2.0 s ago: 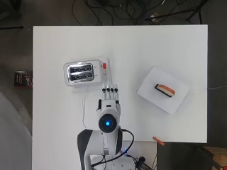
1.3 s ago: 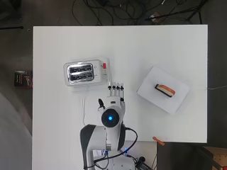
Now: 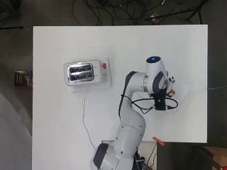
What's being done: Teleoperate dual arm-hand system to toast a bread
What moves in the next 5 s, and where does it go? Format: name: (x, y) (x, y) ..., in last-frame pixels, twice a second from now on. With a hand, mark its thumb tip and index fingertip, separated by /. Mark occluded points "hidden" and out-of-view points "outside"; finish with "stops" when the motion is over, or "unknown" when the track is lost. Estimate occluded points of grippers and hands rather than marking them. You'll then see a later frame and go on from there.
slice of bread: (166, 90) hidden (166, 90) (163, 88) (160, 86) (157, 82) (133, 73) (89, 69) (78, 70) (70, 71) (72, 69)
white box: (163, 90) (163, 90) (163, 90) (161, 88) (158, 87) (156, 85) stops
black bread holder: (164, 91) hidden (164, 91) (161, 89) (159, 87) (157, 85) stops
five-fingered robot hand: (161, 89)/(168, 79) (162, 95)/(170, 86) (164, 96)/(171, 88) (162, 93)/(168, 86) (159, 90)/(165, 84) (156, 86)/(161, 81) (134, 78)/(137, 72) (88, 73)/(90, 65) (77, 73)/(76, 65) (71, 74)/(69, 67) (72, 71)/(69, 64)

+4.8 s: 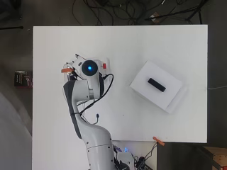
slice of bread: (71, 70) (73, 66) (69, 67) (70, 64) (70, 63) hidden hidden (77, 66) (77, 63) hidden (78, 63)
five-fingered robot hand: (72, 72)/(68, 66) (72, 69)/(71, 62) (67, 70)/(65, 63) (72, 72)/(71, 53) (72, 68)/(68, 54) (71, 68)/(70, 58) (71, 70)/(71, 61) (80, 71)/(83, 62) (79, 69)/(73, 55) (78, 66)/(78, 56) (80, 67)/(80, 58)

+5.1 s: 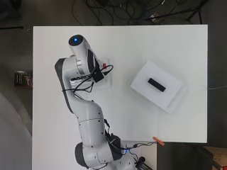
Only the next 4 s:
slice of bread: (78, 63) (77, 65) hidden hidden (82, 69) (82, 70) stops
five-fingered robot hand: (80, 68)/(81, 59) (80, 69)/(81, 60) (80, 68)/(82, 54) (81, 63)/(88, 44) (102, 67)/(106, 54) (107, 68)/(111, 58) (109, 72)/(111, 64) (109, 73)/(111, 66) (88, 72)/(99, 52)

